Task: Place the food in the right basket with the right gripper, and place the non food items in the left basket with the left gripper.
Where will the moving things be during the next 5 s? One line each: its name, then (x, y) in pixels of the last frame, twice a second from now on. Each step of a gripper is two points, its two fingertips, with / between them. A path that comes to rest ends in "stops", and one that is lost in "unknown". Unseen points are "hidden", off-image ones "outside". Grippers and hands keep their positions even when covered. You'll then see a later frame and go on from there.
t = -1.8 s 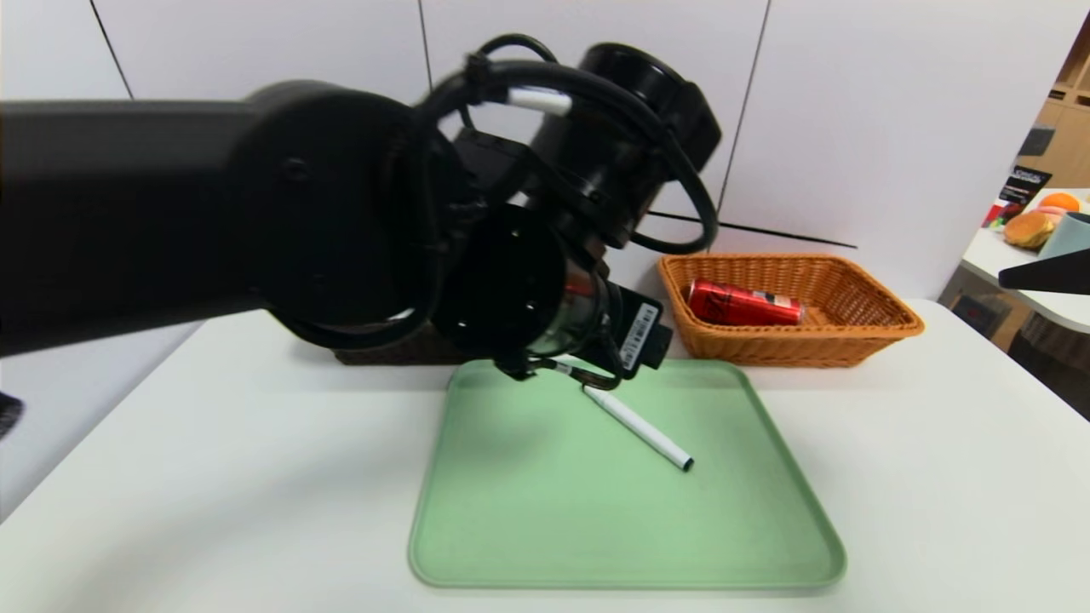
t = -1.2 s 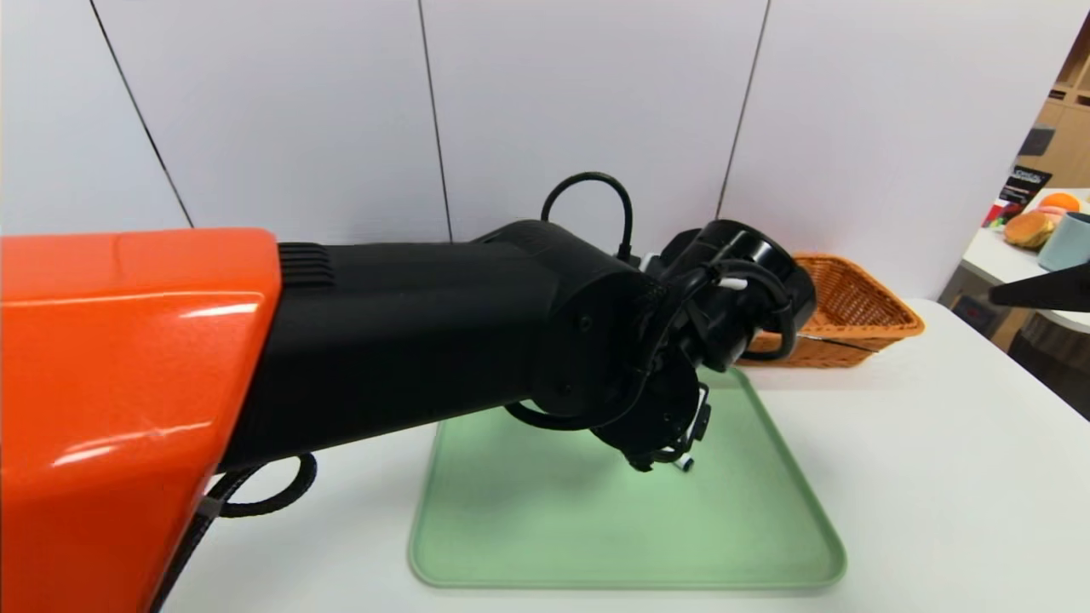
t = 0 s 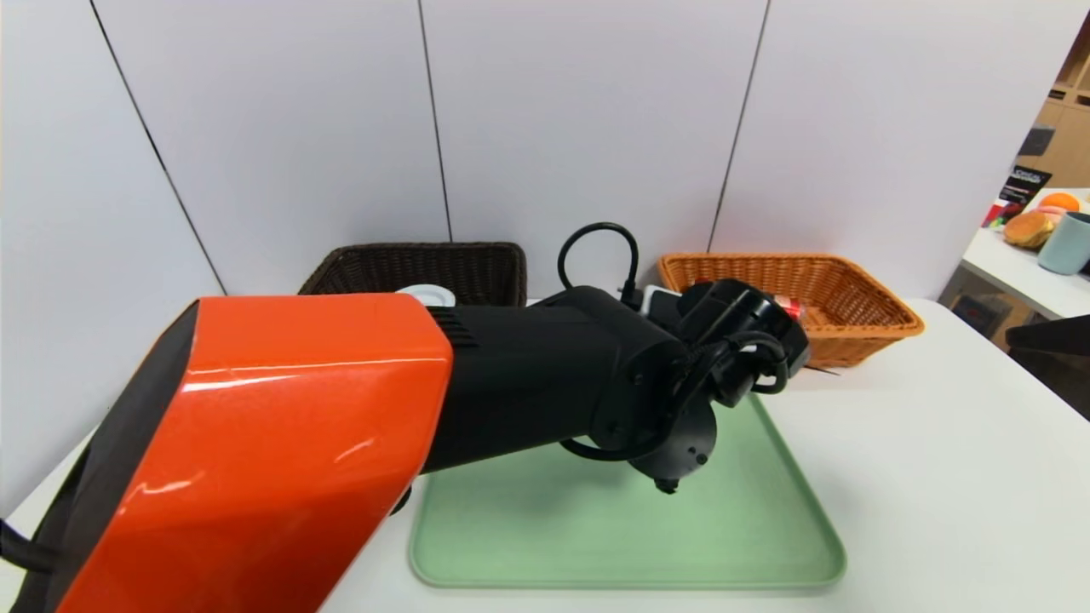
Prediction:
robot's left gripper: (583, 384)/(668, 415) (583, 391)/(666, 423) (584, 390)/(667, 422) (583, 384)/(664, 415) (578, 385)/(657, 414) (576, 385)/(651, 417) (564, 379)/(637, 417) (562, 383)/(642, 408) (552, 399)/(636, 419) (567, 395)/(650, 416) (571, 413)/(653, 442)
robot's right gripper: (1043, 331)/outside (1050, 351)/outside (1064, 362)/outside (1072, 370)/outside (1066, 386)/outside (1058, 392)/outside (1053, 393)/outside (1046, 402)/outside (1046, 414)/outside (1057, 425)/outside (1059, 424)/outside

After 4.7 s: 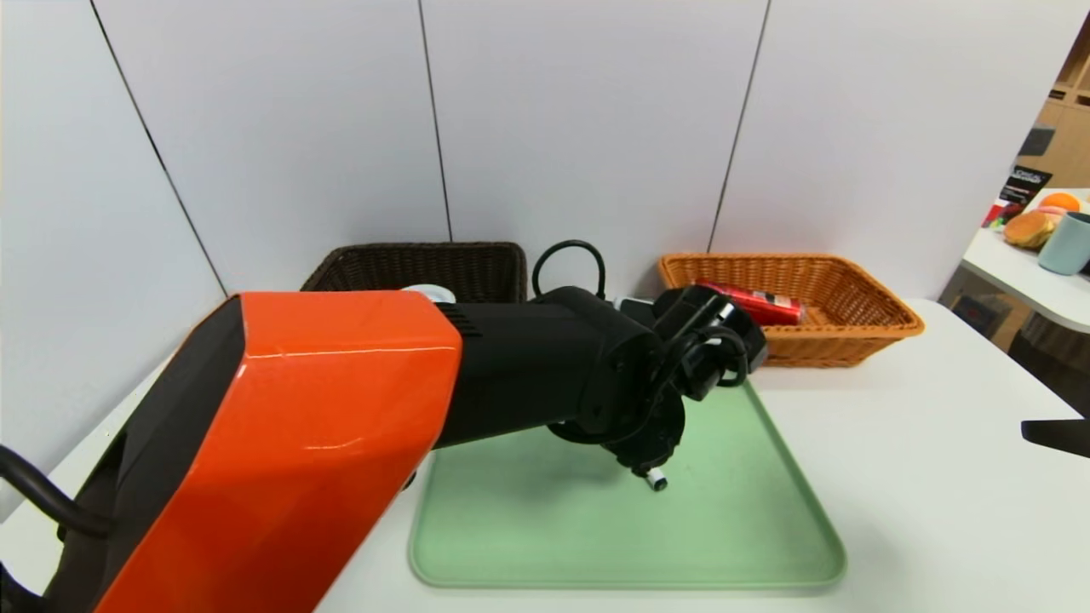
white marker pen: (623, 434) hidden hidden (608, 439) (608, 439) (608, 439) (608, 439) (608, 439) (608, 439) (553, 425) (497, 412)
robot's left gripper: (569, 401)/(653, 423) (567, 412)/(647, 445) (550, 406)/(627, 448) (573, 397)/(659, 421) (557, 412)/(643, 429) (549, 417)/(634, 428) (554, 424)/(639, 437) (555, 425)/(640, 439) (581, 425)/(625, 430) (602, 427)/(604, 427) (599, 430)/(601, 430)

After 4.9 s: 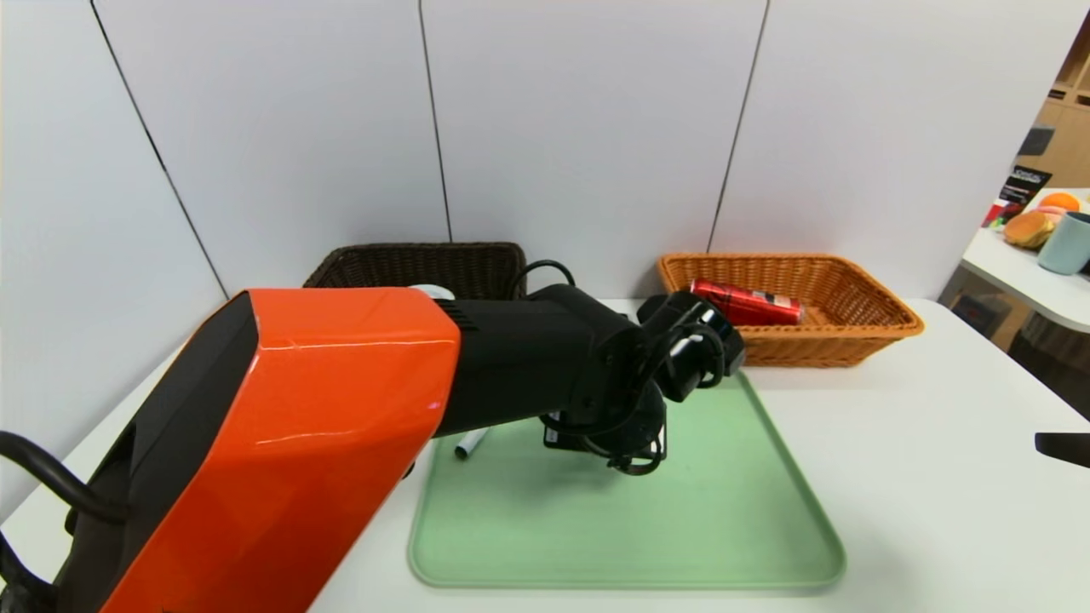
robot's left gripper: (600, 428)/(602, 429) (591, 427)/(604, 430) (541, 434)/(602, 453) (494, 395)/(569, 425) (475, 392)/(549, 430) (474, 392)/(545, 426) (482, 391)/(552, 422) (477, 392)/(547, 417) stops
robot's right gripper: (1071, 437)/outside (1070, 441)/outside (1065, 445)/outside (1060, 421)/outside (1049, 393)/outside (1041, 394)/outside (1035, 401)/outside (1027, 402)/outside (1020, 403)/outside (1018, 399)/outside (1011, 392)/outside

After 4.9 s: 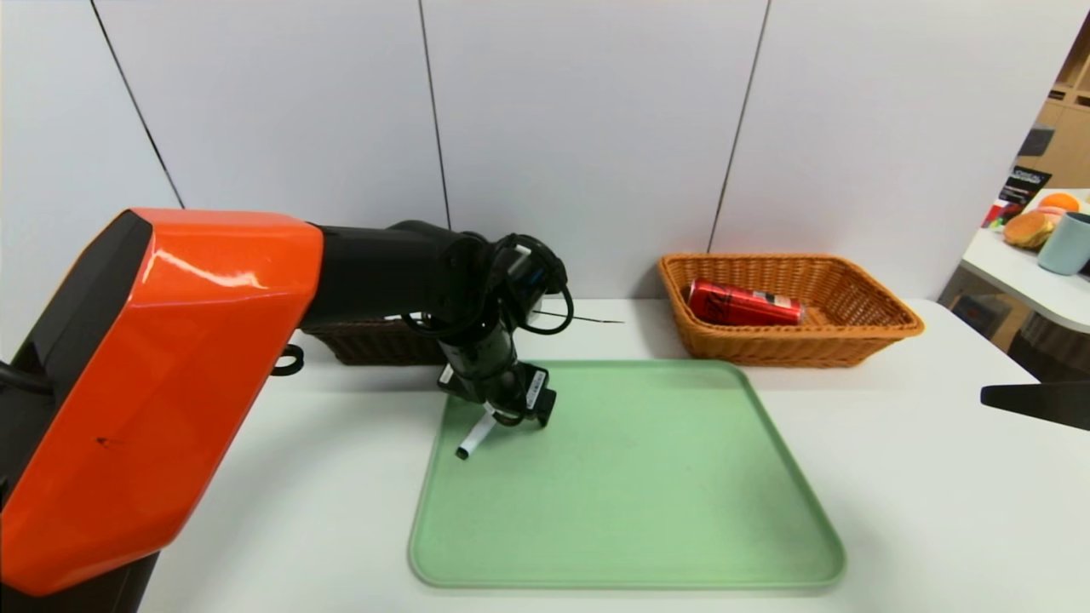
white marker pen: (497, 412) (497, 412) (497, 412) (497, 412) (497, 412) (497, 412) (498, 413) (500, 414) (502, 415) (518, 422) (567, 410)
robot's left gripper: (472, 395)/(542, 418) (473, 395)/(543, 418) (478, 392)/(549, 410) (476, 391)/(548, 409) (474, 389)/(547, 406) (471, 395)/(544, 413) (472, 397)/(544, 415) (483, 400)/(532, 412) (504, 405)/(510, 406) (521, 412)/(527, 413) (578, 403)/(586, 405)
robot's right gripper: (1012, 392)/outside (1004, 391)/outside (992, 396)/(1087, 409) (981, 392)/(1076, 404) (981, 389)/(1076, 400) (987, 388)/(1081, 399) (987, 387)/(1081, 398) (988, 387)/(1082, 398) (989, 385)/(1082, 396) (993, 386)/(1087, 397) (998, 399)/outside

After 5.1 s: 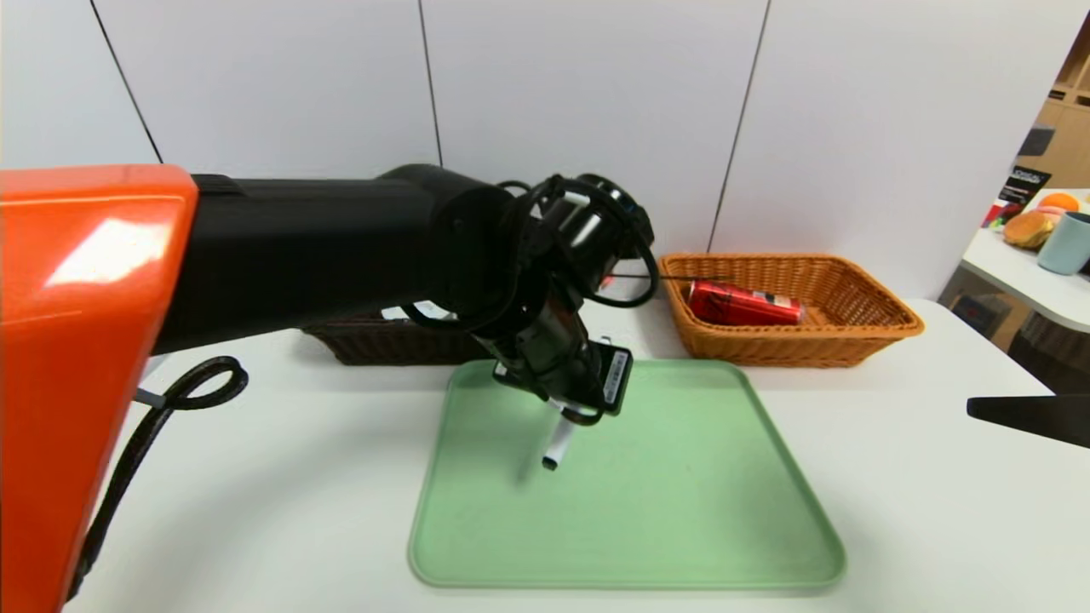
white marker pen: (574, 409) (505, 320) (449, 269) (414, 274) (402, 270) (404, 271) (404, 272) (404, 272) (402, 277) (401, 289) (404, 301)
robot's left gripper: (582, 386)/(590, 388) (527, 288)/(535, 289) (425, 238)/(432, 238) (396, 259)/(402, 258) (399, 259)/(405, 257) (398, 251)/(403, 248) (400, 266)/(405, 264) (398, 265)/(403, 262) (398, 271)/(403, 268) (392, 283)/(405, 276) (374, 293)/(417, 270)
robot's right gripper: (997, 403)/outside (996, 412)/outside (993, 423)/outside (995, 431)/outside (993, 447)/outside (984, 465)/(1084, 472) (983, 477)/(1082, 482) (993, 486)/outside (999, 486)/outside stops

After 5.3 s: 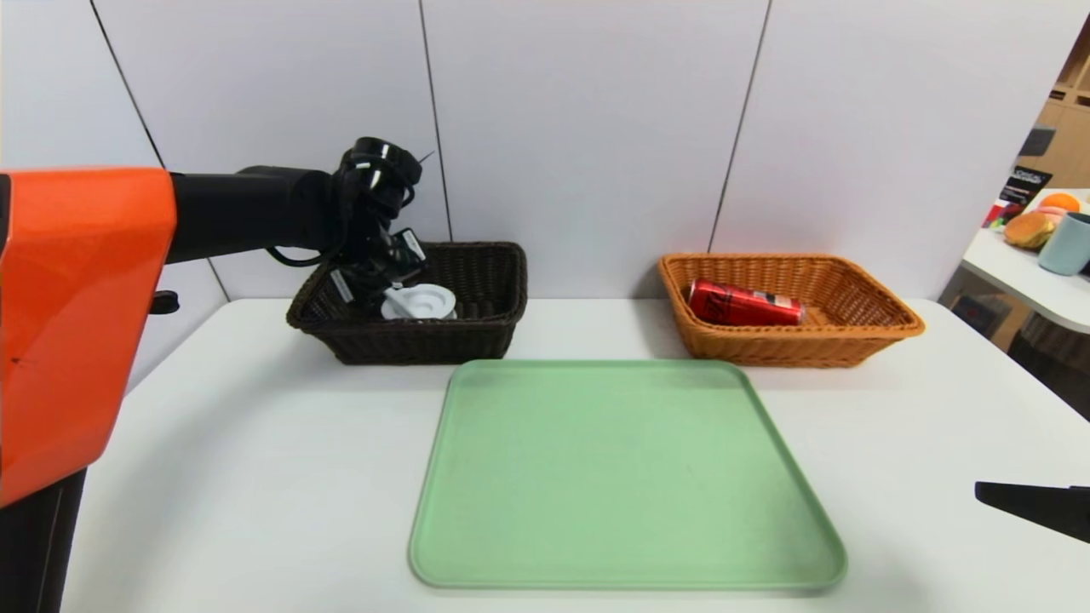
robot's left gripper: (366, 294)/(419, 266) (320, 248)/(395, 245) (318, 240)/(394, 262) (256, 288)/(353, 306) outside/(146, 363) outside outside outside outside outside outside
robot's right gripper: (1007, 488)/outside (1015, 480)/outside (1034, 466)/outside (1037, 454)/outside (1054, 477)/outside outside outside outside outside outside outside

